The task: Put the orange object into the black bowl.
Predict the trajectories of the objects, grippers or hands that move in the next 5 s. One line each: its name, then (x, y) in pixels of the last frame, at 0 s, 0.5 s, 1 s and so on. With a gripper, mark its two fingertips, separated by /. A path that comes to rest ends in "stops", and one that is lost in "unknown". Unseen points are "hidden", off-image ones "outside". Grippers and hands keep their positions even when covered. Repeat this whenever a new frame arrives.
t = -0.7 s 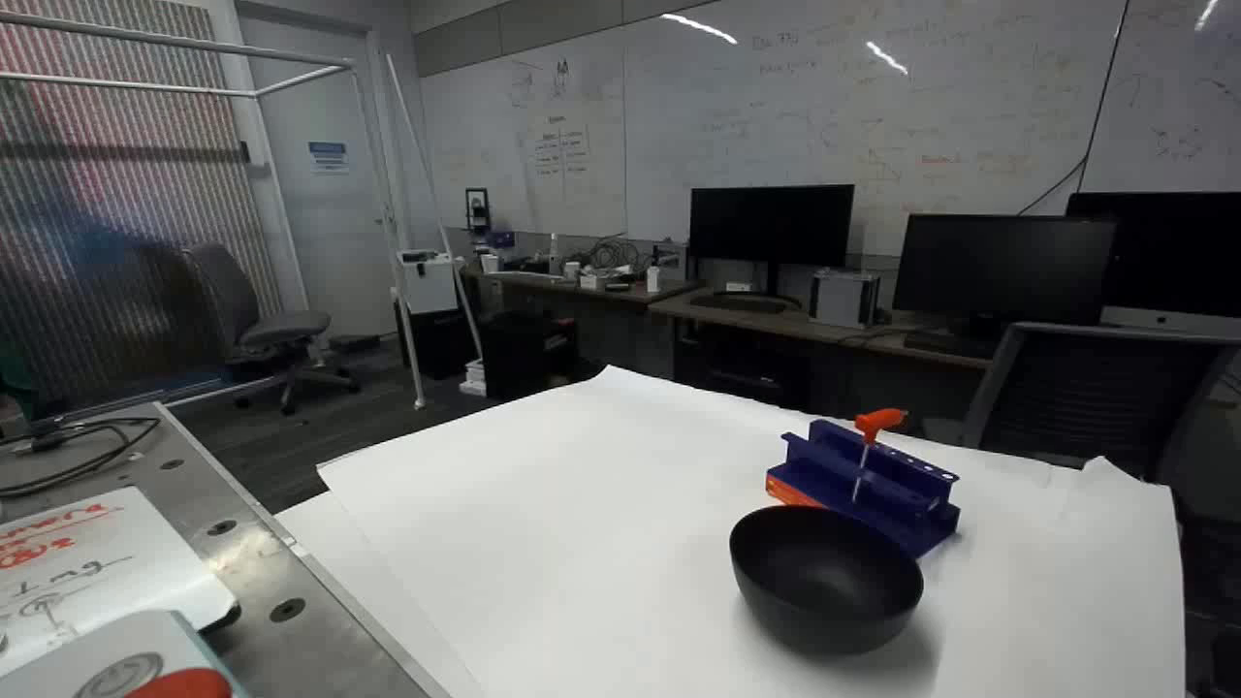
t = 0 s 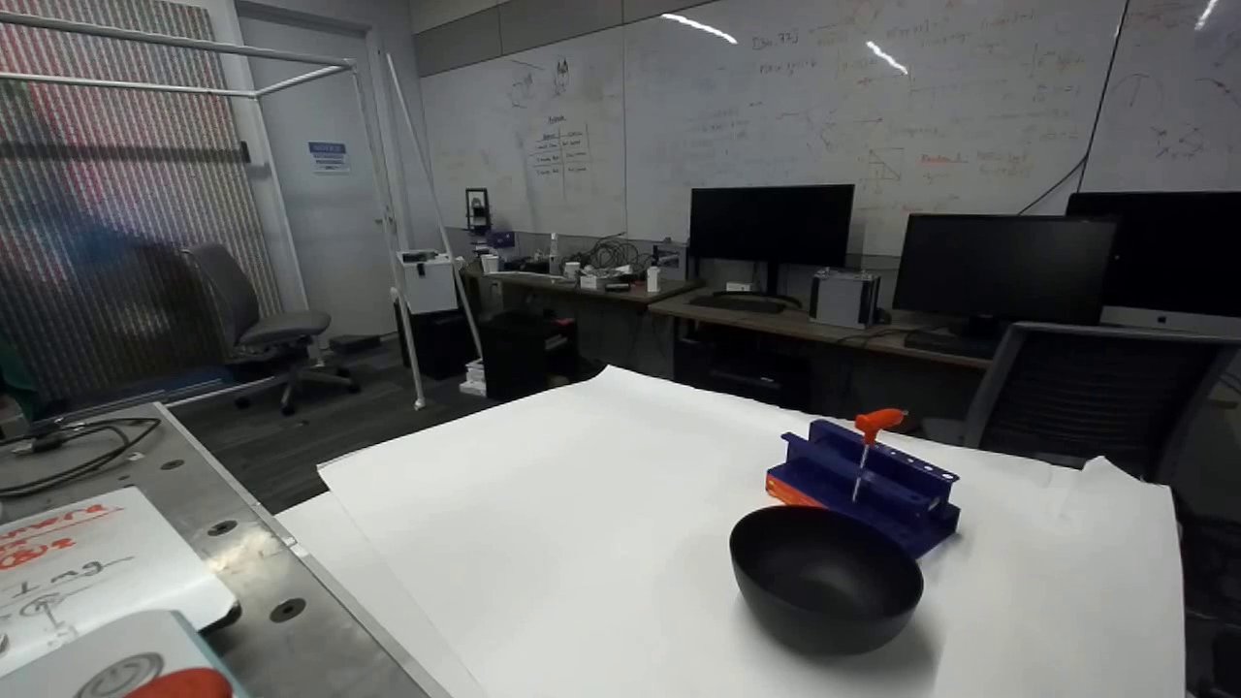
orange T-handle hex key: (873, 442) (873, 442) (873, 442) (873, 442) (873, 442) (879, 451) (874, 416) (849, 396) (825, 394) (860, 439) (895, 484)
gripper: outside (1174, 443)/(1061, 489) (1062, 488)/(951, 505) (979, 439)/(881, 433) (927, 449)/(864, 435) (892, 454)/(875, 449) (887, 428)/(870, 424) (856, 348)/(838, 344) (843, 405)/(822, 400) (914, 527)/(887, 519) (928, 532)/(901, 522)

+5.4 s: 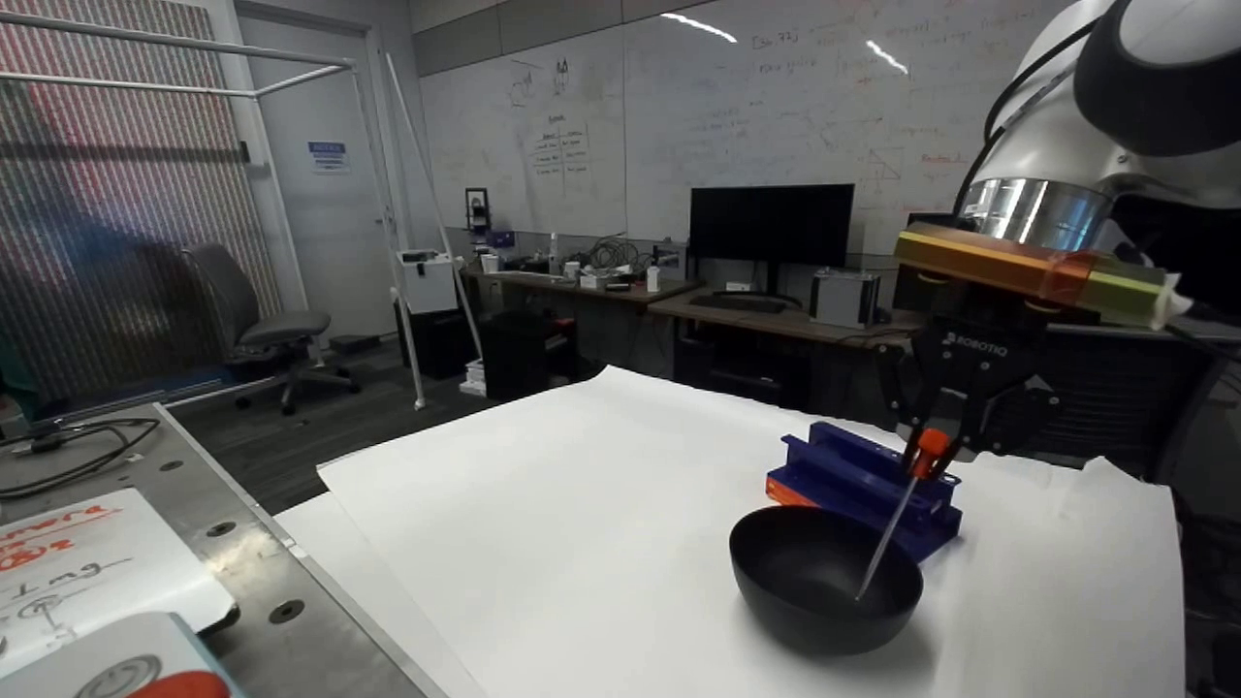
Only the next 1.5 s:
orange T-handle hex key: (911, 487) (920, 505) (932, 547) (946, 587)
black bowl: (826, 578) (826, 578) (837, 578) (865, 578)
gripper: (932, 486)/(907, 475) (938, 498)/(914, 487) (934, 559)/(910, 546) (936, 606)/(884, 574)

